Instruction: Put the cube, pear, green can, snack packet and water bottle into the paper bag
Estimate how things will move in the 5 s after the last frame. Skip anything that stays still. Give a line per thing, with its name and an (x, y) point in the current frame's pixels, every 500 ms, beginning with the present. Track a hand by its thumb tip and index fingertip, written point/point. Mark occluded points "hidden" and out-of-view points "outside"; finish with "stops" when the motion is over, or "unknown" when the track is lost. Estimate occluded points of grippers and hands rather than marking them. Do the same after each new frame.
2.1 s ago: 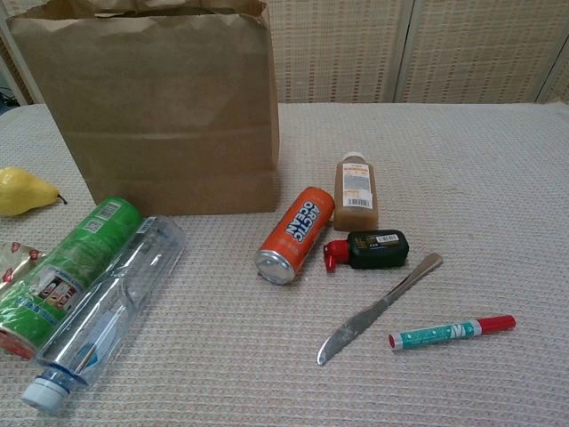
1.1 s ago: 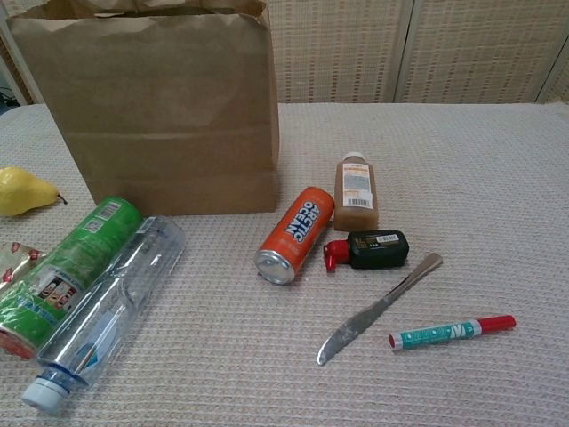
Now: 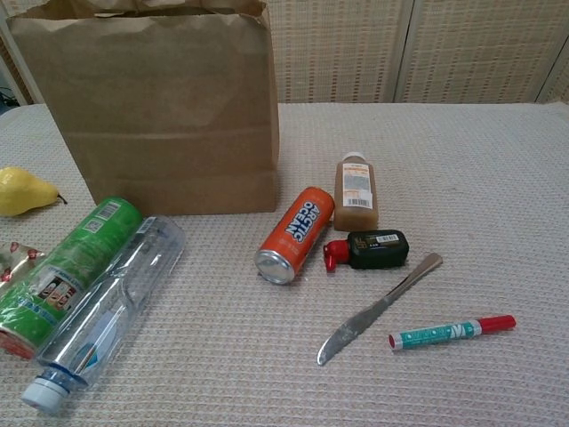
robot's left hand: outside outside outside outside outside outside outside outside outside outside (1, 126)

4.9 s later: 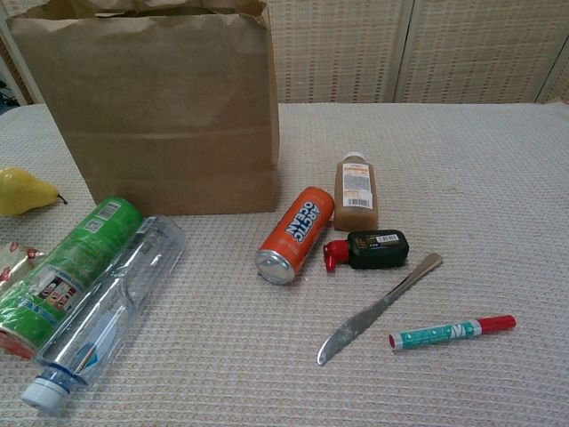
yellow pear: (24, 191) (24, 191) (24, 191) (20, 183) (10, 161) hidden hidden hidden (160, 11) hidden hidden
five-fingered robot hand: outside (14, 195)/(55, 138) (26, 209)/(68, 157) (14, 206)/(51, 163) (4, 178)/(21, 143) outside outside outside (140, 7)/(173, 0) outside outside

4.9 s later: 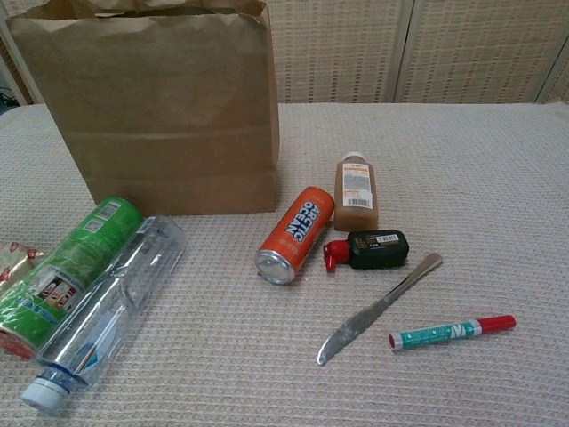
green can: (65, 277) (65, 277) (65, 277) (65, 277) (68, 277) (68, 278) (67, 279) (61, 286) hidden hidden (18, 3)
five-fingered robot hand: outside (0, 156)/(20, 126) (0, 254)/(61, 218) (0, 278)/(72, 243) (13, 286)/(93, 266) (33, 276)/(110, 260) (47, 275)/(115, 262) (46, 279)/(108, 269) outside outside outside

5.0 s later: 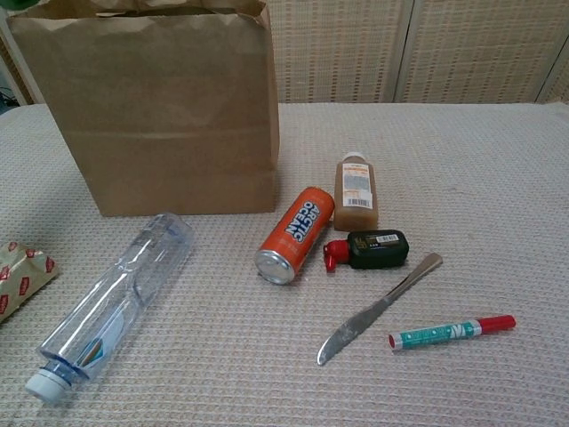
green can: (18, 3) hidden (187, 4) (167, 9) (157, 16) hidden hidden hidden hidden hidden hidden
five-fingered robot hand: outside outside (164, 12)/(204, 4) (140, 4)/(197, 1) outside outside outside (0, 156)/(61, 133) (23, 205)/(99, 173) (16, 238)/(98, 208) (0, 269)/(47, 238)

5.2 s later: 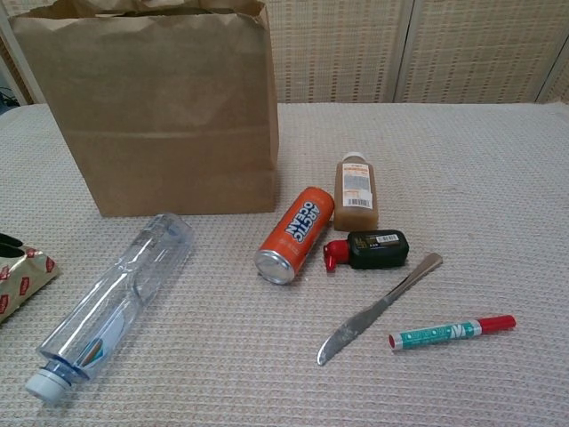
gold and red snack packet: (20, 274) (20, 274) (23, 274) (22, 270) (9, 234) hidden hidden hidden (131, 11) hidden hidden
five-fingered robot hand: (0, 289)/(23, 254) outside (0, 298)/(30, 269) (0, 296)/(31, 273) outside outside outside outside outside outside outside

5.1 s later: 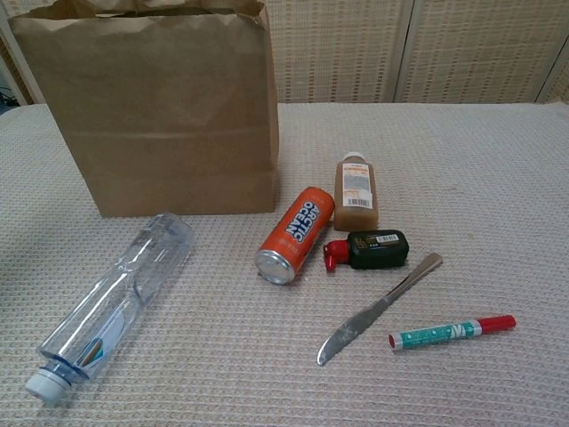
clear water bottle: (111, 305) (111, 305) (111, 305) (119, 302) (137, 302) (146, 301) (146, 294) (140, 292) (129, 296) (115, 302) (108, 304)
five-fingered robot hand: outside (0, 209)/(31, 172) (24, 305)/(101, 289) (73, 313)/(157, 318) (112, 303)/(191, 316) (128, 298)/(199, 311) (127, 277)/(190, 283) (120, 264)/(179, 266) (112, 268)/(172, 272) (104, 281)/(169, 287) (100, 286)/(166, 293)

